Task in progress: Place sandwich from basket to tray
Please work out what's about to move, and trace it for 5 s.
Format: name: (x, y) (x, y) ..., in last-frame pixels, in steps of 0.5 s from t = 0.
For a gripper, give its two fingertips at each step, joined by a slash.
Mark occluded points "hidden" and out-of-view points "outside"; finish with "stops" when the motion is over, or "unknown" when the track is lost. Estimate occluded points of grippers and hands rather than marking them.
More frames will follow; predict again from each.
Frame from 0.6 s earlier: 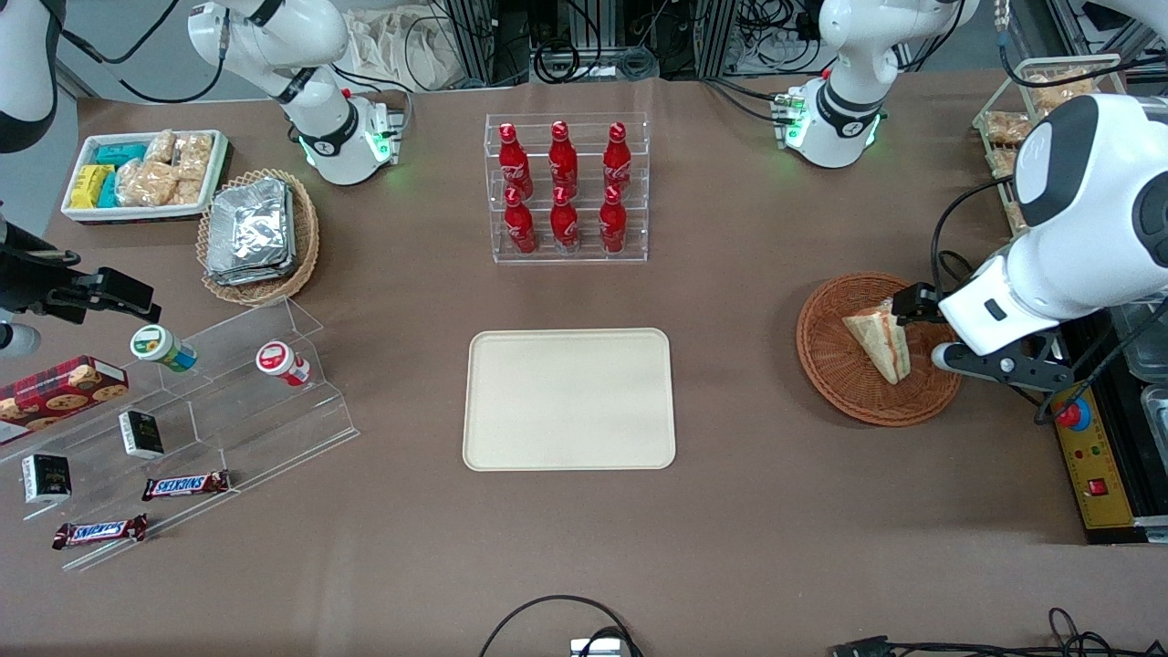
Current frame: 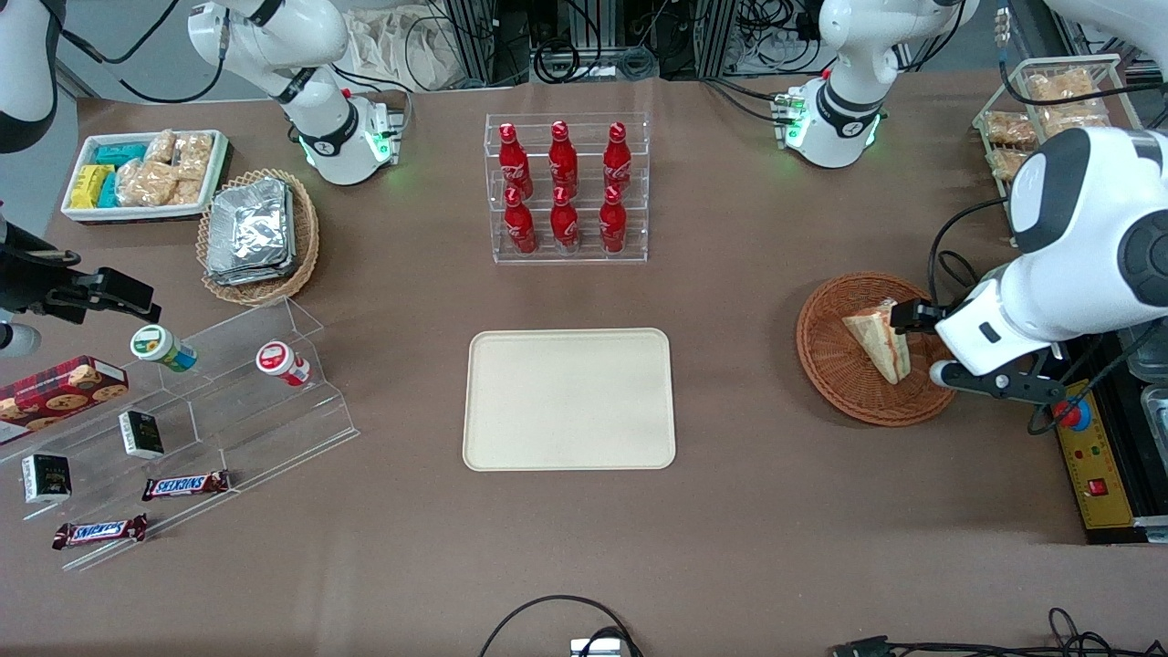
wrapped triangular sandwich: (881, 339) (881, 339) (881, 339) (881, 339) (882, 340) (893, 343) (904, 346) (918, 361) (823, 361) hidden hidden
gripper: (900, 329)/(967, 339) (891, 360)/(951, 353) (865, 360)/(914, 343) (878, 350)/(923, 329) (867, 351)/(906, 324) (872, 346)/(893, 331) (895, 342)/(908, 335) (939, 353)/(952, 352) (811, 331)/(825, 332) (688, 354)/(700, 353) (625, 379)/(635, 378)

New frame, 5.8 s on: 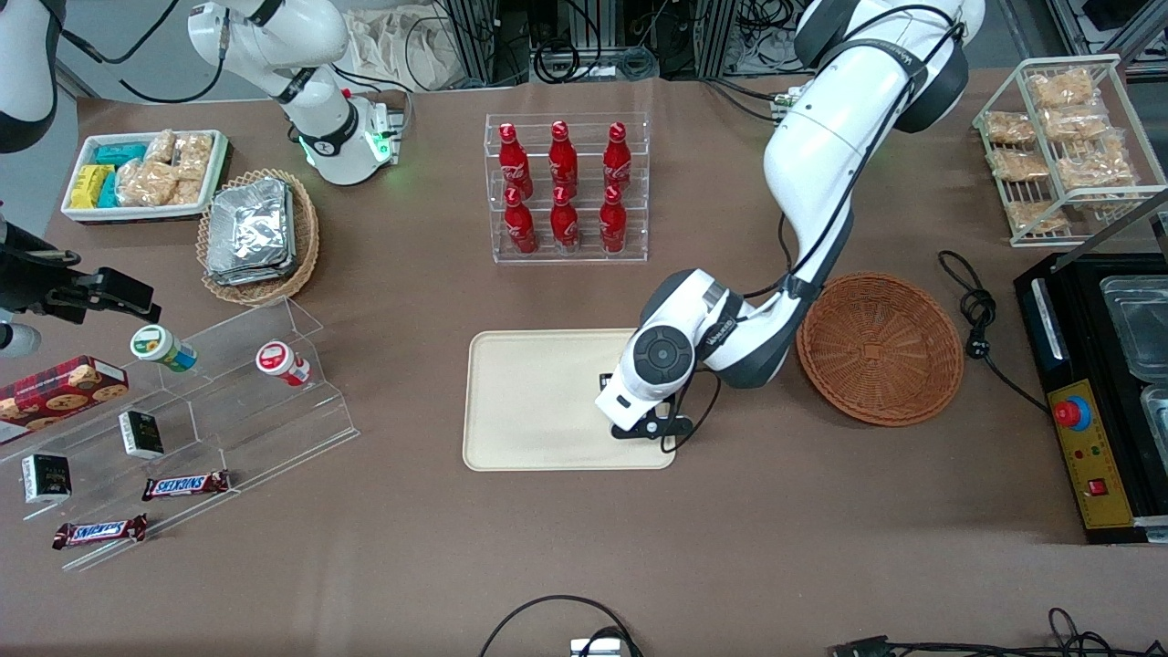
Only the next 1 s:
gripper: (624, 389)/(654, 386) (629, 373)/(682, 369) (728, 291)/(790, 293)

